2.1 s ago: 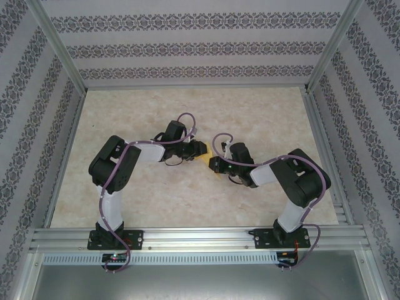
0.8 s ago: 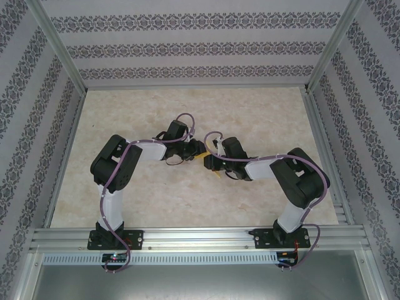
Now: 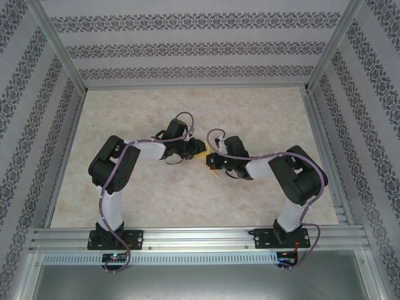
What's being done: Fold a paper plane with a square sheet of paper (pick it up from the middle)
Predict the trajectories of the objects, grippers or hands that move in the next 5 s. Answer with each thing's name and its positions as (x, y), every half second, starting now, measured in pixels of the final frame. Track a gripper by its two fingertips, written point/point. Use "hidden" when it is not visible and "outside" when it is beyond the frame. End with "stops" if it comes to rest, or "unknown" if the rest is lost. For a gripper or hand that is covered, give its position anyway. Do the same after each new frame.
robot's left gripper: (202, 153)/(206, 150) (197, 154)/(201, 151) (196, 153)/(200, 150) (198, 155)/(201, 153) (199, 156)/(200, 155) (198, 156)/(199, 155) (198, 155)/(200, 154) (199, 153)/(202, 151) (202, 161)/(205, 160) stops
robot's right gripper: (205, 160)/(206, 160) (202, 160)/(202, 160) (202, 162)/(202, 162) (202, 161)/(202, 161) (202, 161)/(202, 161) (204, 164)/(206, 165) (206, 168)/(207, 169) (207, 168)/(207, 168) (207, 168)/(207, 168) (206, 167)/(207, 168) (208, 170)/(210, 170)

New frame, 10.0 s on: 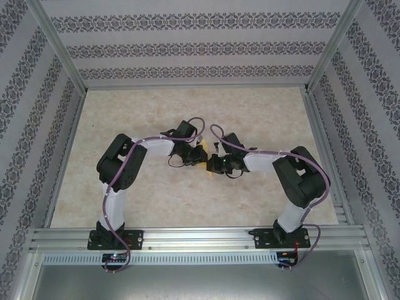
robot's left gripper: (204, 163)/(206, 162) (205, 160)/(207, 159) (202, 155)/(204, 155) (202, 158)/(203, 158) (201, 155)/(202, 155) (196, 147)/(197, 146) (191, 141)/(192, 141) (188, 139)/(189, 139) (204, 159)/(205, 159) (206, 160)/(206, 160) (198, 149)/(199, 149)

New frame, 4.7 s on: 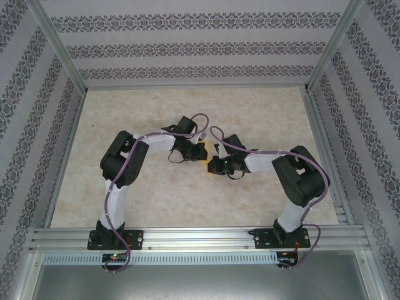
robot's left gripper: (205, 159)/(205, 159) (196, 145)/(196, 145) (186, 138)/(188, 137) (172, 127)/(179, 125) (182, 141)/(200, 142) (199, 149)/(213, 154) (195, 151)/(203, 154) (196, 156)/(199, 157) (197, 147)/(198, 147) (201, 142)/(201, 142) (201, 151)/(201, 151)
robot's right gripper: (209, 172)/(209, 172) (209, 172)/(209, 172) (209, 171)/(209, 171) (209, 152)/(219, 155) (241, 143)/(259, 150) (245, 144)/(263, 152) (245, 145)/(262, 153) (245, 145)/(262, 153) (244, 144)/(262, 153) (240, 144)/(254, 153) (216, 149)/(221, 152)

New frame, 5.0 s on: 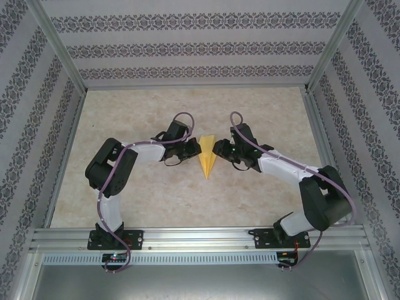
yellow folded paper plane: (207, 152) (206, 153) (206, 153) (206, 154) (206, 154) (206, 154) (211, 155) (211, 155) (208, 151) (204, 145) (201, 141)
robot's left gripper: (200, 151)/(200, 151) (198, 152)/(198, 152) (198, 153)/(198, 153) (198, 154)/(198, 154) (198, 154)/(198, 154) (198, 155)/(199, 154) (177, 144)/(185, 139) (158, 149)/(176, 141) (149, 147)/(168, 139) stops
robot's right gripper: (215, 149)/(220, 152) (205, 150)/(210, 152) (205, 154)/(212, 157) (201, 159)/(209, 161) (201, 162)/(209, 164) (206, 163)/(209, 164) (211, 160)/(212, 161) (210, 161)/(213, 161) (210, 157)/(211, 157) (201, 146)/(202, 146) (201, 149)/(204, 149)

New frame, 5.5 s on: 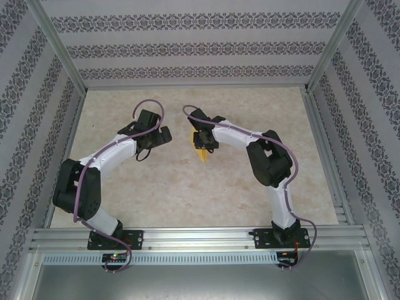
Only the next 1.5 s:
robot's left gripper: (145, 144)/(165, 137) (126, 128)/(148, 120) (96, 151)/(119, 142) (106, 146)/(128, 142)
robot's right gripper: (201, 146)/(206, 146) (215, 113)/(239, 117) (274, 129)/(297, 137) (269, 135)/(291, 139)

